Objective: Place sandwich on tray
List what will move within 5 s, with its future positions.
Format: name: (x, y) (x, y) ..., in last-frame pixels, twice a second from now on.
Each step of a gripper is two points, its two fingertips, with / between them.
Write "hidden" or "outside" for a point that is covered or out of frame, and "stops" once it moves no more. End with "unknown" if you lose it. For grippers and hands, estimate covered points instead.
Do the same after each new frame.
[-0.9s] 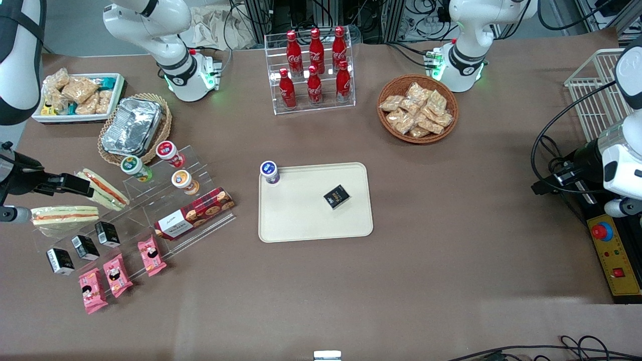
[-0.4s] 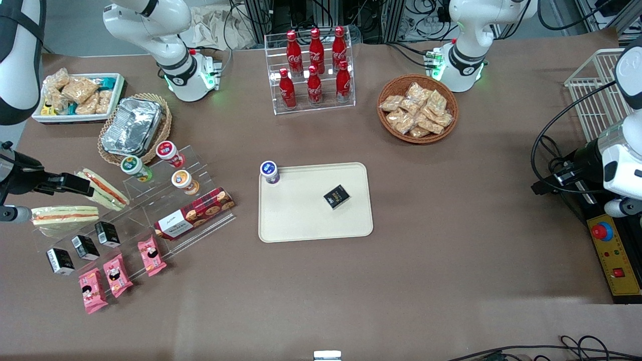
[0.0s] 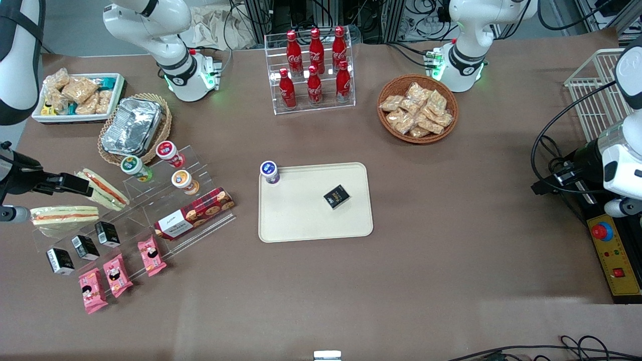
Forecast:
wrapped triangular sandwich: (64, 219) (64, 219) (64, 219) (64, 219) (64, 219) (64, 219) (64, 219) (64, 219) (50, 220) (70, 214) (122, 204)
gripper: (55, 191)/(91, 193) (50, 190)/(85, 193) (25, 190)/(58, 194) (4, 187)/(27, 205) (19, 193)/(32, 218) (30, 201)/(38, 228) (40, 203)/(44, 230) (48, 212)/(50, 227) (36, 220)/(37, 225) (33, 208)/(36, 211) (66, 204)/(71, 206)

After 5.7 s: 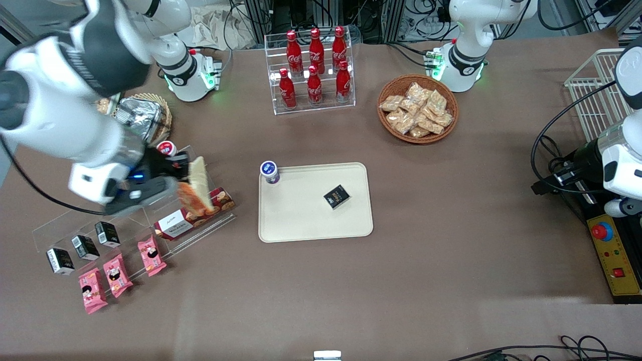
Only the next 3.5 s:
wrapped triangular sandwich: (197, 189) (261, 204) (287, 204) hidden (304, 217) stops
gripper: (184, 185)/(190, 182) (251, 203)/(254, 198) (292, 208)/(293, 203) (303, 212)/(304, 207) (305, 217)/(307, 209) (294, 234)/(303, 211) (226, 239)/(247, 211) (143, 224)/(175, 206)

